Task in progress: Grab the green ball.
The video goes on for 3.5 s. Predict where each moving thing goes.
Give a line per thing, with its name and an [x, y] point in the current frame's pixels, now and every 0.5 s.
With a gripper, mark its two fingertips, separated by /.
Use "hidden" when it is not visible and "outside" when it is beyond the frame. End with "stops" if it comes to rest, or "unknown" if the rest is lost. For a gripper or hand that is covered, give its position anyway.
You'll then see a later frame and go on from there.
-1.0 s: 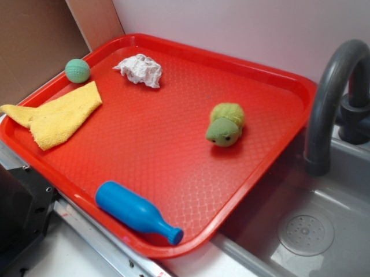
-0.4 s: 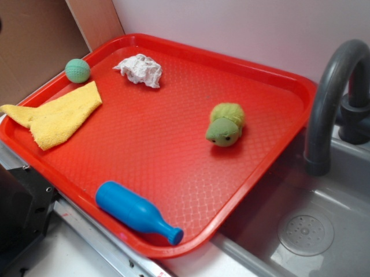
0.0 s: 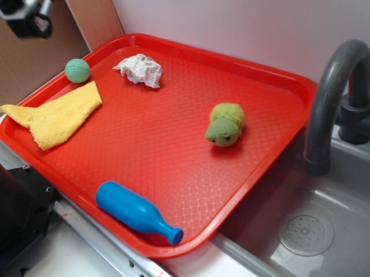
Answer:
green ball: [77, 71] [77, 71] [77, 71] [77, 72] [76, 74] [76, 71] [72, 54] [75, 24]
robot's right gripper: outside/[36, 39] [21, 71]/[61, 51] [42, 78]/[73, 55] [64, 80]/[90, 57] [71, 92]/[98, 71] [75, 90]/[93, 76] [72, 68]/[89, 59] [78, 32]/[97, 24]

